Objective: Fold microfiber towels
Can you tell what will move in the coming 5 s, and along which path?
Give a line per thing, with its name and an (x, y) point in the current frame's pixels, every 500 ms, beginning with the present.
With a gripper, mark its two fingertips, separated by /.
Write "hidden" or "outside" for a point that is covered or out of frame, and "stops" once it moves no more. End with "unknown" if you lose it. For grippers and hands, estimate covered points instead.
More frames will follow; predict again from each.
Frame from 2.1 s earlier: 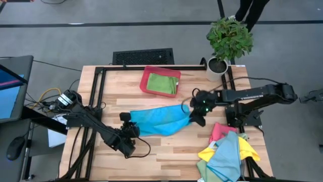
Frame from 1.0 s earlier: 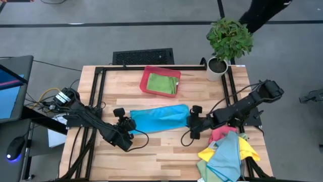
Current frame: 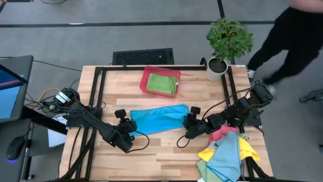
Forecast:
robot's right gripper: (183, 122)/(184, 117) (184, 122)/(185, 117) (184, 119)/(185, 117) (184, 123)/(184, 119) (185, 123)/(186, 117) (187, 120)/(187, 115) (185, 119)/(185, 114) (185, 119)/(186, 114) (186, 117)/(186, 115) (184, 116)/(184, 116) (184, 110)/(184, 110)

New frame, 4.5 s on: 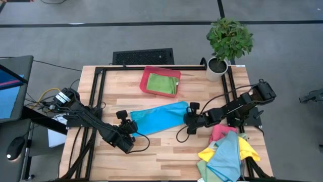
robot's right gripper: (184, 116)/(184, 116) (184, 110)/(184, 110) (185, 108)/(185, 106) (184, 106)/(186, 102) (179, 107)/(181, 104) (181, 106)/(183, 101) (182, 106)/(184, 100) (182, 106)/(184, 101) (181, 105)/(182, 101) (181, 103)/(181, 103) (188, 101)/(188, 101)

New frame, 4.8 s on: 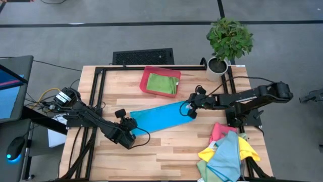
robot's left gripper: (132, 120)/(133, 120) (133, 117)/(133, 118) (132, 118)/(133, 121) (130, 112)/(133, 117) (137, 117)/(140, 122) (136, 119)/(139, 124) (140, 119)/(143, 124) (137, 128)/(140, 134) (136, 130)/(139, 135) (138, 128)/(141, 133) (144, 130)/(146, 135)
robot's right gripper: (186, 101)/(186, 101) (188, 103)/(188, 102) (186, 103)/(187, 101) (182, 101)/(184, 97) (182, 105)/(184, 102) (183, 105)/(185, 102) (180, 106)/(181, 103) (180, 114)/(181, 111) (181, 115)/(182, 112) (177, 112)/(178, 109) (165, 122)/(166, 119)

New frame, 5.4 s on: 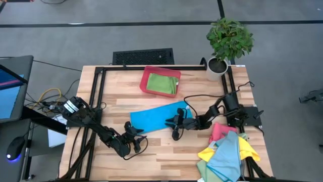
robot's left gripper: (144, 131)/(146, 136) (144, 131)/(146, 137) (143, 132)/(146, 137) (143, 132)/(146, 137) (143, 132)/(146, 138) (145, 132)/(147, 138) (144, 126)/(147, 132) (144, 126)/(147, 132) (145, 128)/(148, 133) (145, 122)/(148, 128) (144, 121)/(147, 126)
robot's right gripper: (165, 124)/(166, 121) (161, 123)/(161, 119) (154, 128)/(155, 125) (153, 127)/(154, 124) (149, 128)/(149, 124) (150, 129)/(150, 125) (147, 125)/(148, 122) (150, 120)/(150, 116) (150, 121)/(151, 118) (149, 121)/(150, 118) (156, 115)/(157, 112)

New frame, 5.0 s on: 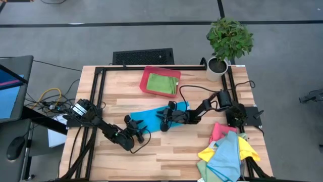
robot's left gripper: (144, 121)/(147, 126) (147, 120)/(150, 125) (148, 119)/(151, 124) (144, 118)/(148, 123) (145, 118)/(148, 123) (151, 123)/(153, 129) (152, 125)/(154, 131) (151, 126)/(153, 132) (151, 126)/(153, 133) (148, 122)/(149, 129) (148, 122)/(149, 129)
robot's right gripper: (156, 115)/(157, 112) (157, 115)/(158, 112) (157, 113)/(158, 110) (161, 116)/(162, 112) (166, 116)/(168, 113) (177, 116)/(178, 113) (179, 119)/(181, 116) (187, 120)/(188, 116) (189, 129)/(190, 124) (197, 123)/(197, 117) (194, 126)/(194, 119)

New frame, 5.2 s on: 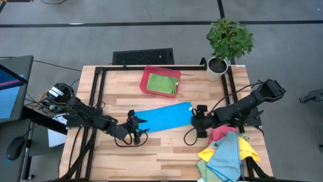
bright blue microfiber towel: (164, 118) (164, 118) (165, 118) (165, 118) (165, 118) (164, 118) (161, 119) (158, 120) stops
robot's left gripper: (148, 122)/(150, 129) (148, 123)/(149, 130) (148, 123)/(149, 131) (147, 124)/(149, 132) (146, 124)/(148, 131) (146, 124)/(147, 131) (145, 124)/(147, 131) (146, 124)/(147, 131) (146, 124)/(147, 131) (146, 124)/(147, 132) (144, 130)/(145, 137)
robot's right gripper: (194, 125)/(194, 118) (193, 125)/(193, 119) (195, 123)/(195, 121) (194, 123)/(195, 118) (194, 125)/(195, 120) (194, 121)/(194, 121) (181, 120)/(181, 119) (175, 122)/(175, 121) (172, 124)/(172, 123) (169, 127)/(169, 121) (166, 127)/(166, 121)

